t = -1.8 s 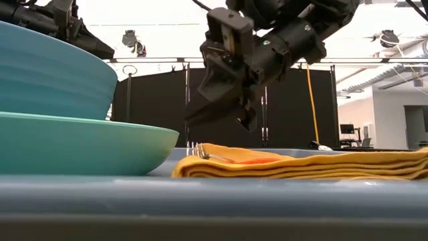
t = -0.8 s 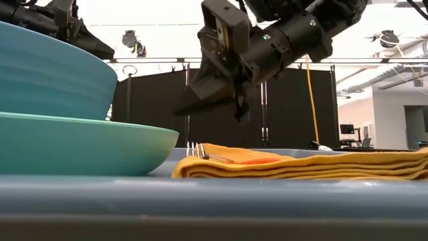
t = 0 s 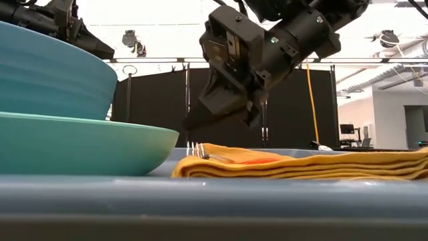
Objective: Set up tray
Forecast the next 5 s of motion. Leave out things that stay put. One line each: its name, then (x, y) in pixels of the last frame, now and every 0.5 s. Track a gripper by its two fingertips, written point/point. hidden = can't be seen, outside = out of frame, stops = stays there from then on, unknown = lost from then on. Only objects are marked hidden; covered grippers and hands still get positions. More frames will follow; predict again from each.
orange-handled fork: (235, 158) (225, 149) (215, 141) (213, 154) (214, 160) stops
orange-handled spoon: (341, 151) (341, 151) (341, 151) (341, 151) (341, 151) (341, 151) (341, 151) (341, 151) (341, 151) (338, 151) (325, 144)
right gripper: (183, 125)/(187, 129) (189, 139)/(194, 143) (195, 154)/(202, 157) (233, 126)/(239, 128) (281, 91)/(285, 93) (317, 113)/(322, 115) (333, 132)/(342, 133) (329, 139)/(345, 140) (330, 149)/(345, 150) (330, 152)/(342, 152) (320, 143)/(326, 144)

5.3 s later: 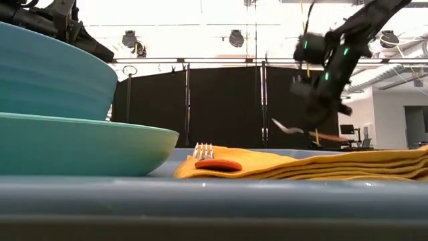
orange-handled spoon: (310, 133) (315, 80) (349, 79) (291, 99) (247, 118) (261, 135) (262, 140) (263, 154) (257, 153) (272, 148) (279, 148)
left gripper: (114, 54)/(112, 61) (110, 64)/(106, 70) (100, 63)/(97, 69) (98, 58)/(95, 64) (96, 54)/(94, 60) (96, 54)/(94, 60) (96, 54)/(94, 61) (95, 55)/(93, 62) (95, 56)/(92, 63) (94, 57)/(91, 63) (92, 58)/(89, 65)
right gripper: (305, 130)/(310, 132) (300, 75)/(305, 78) (348, 80)/(356, 84) (276, 96)/(282, 100) (222, 112)/(227, 116) (237, 129)/(243, 133) (236, 135)/(243, 140) (235, 154)/(245, 158) (237, 151)/(244, 153) (249, 144)/(255, 148) (256, 144)/(263, 148)

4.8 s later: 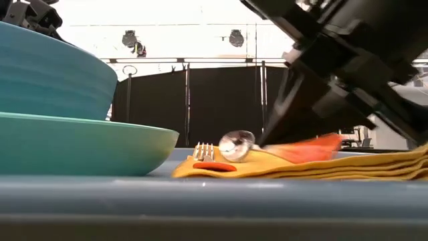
orange-handled fork: (211, 161) (211, 161) (203, 161) (191, 161) (182, 161) (170, 161) stops
orange-handled spoon: (280, 148) (278, 149) (273, 153) (263, 160) (251, 161) (241, 161) stops
folded yellow napkin: (304, 166) (304, 166) (298, 168) (288, 170) (277, 170) (262, 169) stops
right gripper: (257, 144)/(263, 147) (256, 145)/(262, 149) (253, 150)/(259, 154) (248, 155)/(257, 161) (234, 142)/(251, 156) (243, 76)/(264, 97) (284, 0)/(304, 22) outside outside outside outside

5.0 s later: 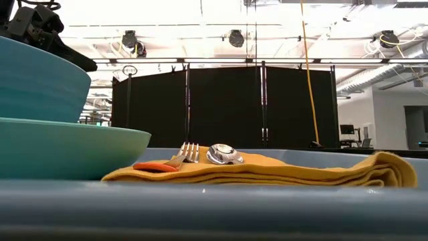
orange-handled fork: (170, 161) (170, 161) (170, 161) (170, 161) (170, 161) (170, 161) (175, 161) (179, 161) stops
cream-handled knife: hidden hidden hidden hidden (378, 135) (302, 114) (311, 118) (313, 99) (331, 134) (341, 163) (323, 163)
folded yellow napkin: (262, 169) (262, 169) (262, 169) (262, 169) (262, 169) (262, 169) (270, 169) (276, 169) (278, 170) stops
right gripper: outside outside outside outside (365, 131)/(379, 133) (269, 102)/(284, 104) (275, 108)/(289, 108) (265, 97)/(284, 97) (276, 122)/(297, 125) (282, 143)/(305, 148) (267, 145)/(294, 151)

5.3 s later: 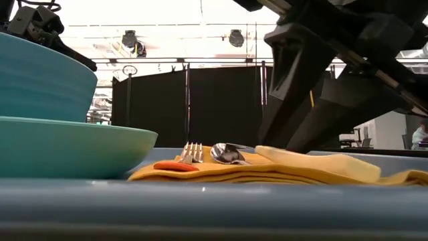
left gripper: (96, 64)/(96, 70) (96, 64)/(96, 70) (94, 56)/(95, 63) (91, 39)/(93, 48) (93, 41)/(95, 49) (97, 48)/(99, 56) stops
right gripper: (257, 147)/(288, 153) (274, 146)/(297, 157) (289, 150)/(308, 158) outside (367, 7)/(370, 10) (370, 34)/(369, 42) outside outside outside outside (316, 47)/(319, 51)

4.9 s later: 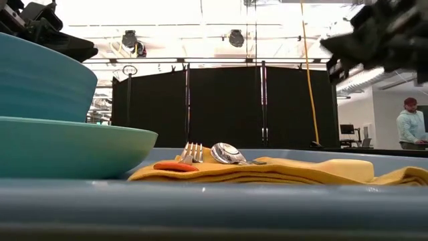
left gripper: (94, 44)/(98, 52) (96, 56)/(99, 64) (98, 58)/(101, 66) (100, 61)/(102, 69) stops
right gripper: (320, 42)/(323, 46) (301, 70)/(302, 74) (308, 66)/(309, 70) (314, 63)/(315, 66) (321, 59)/(322, 62) stops

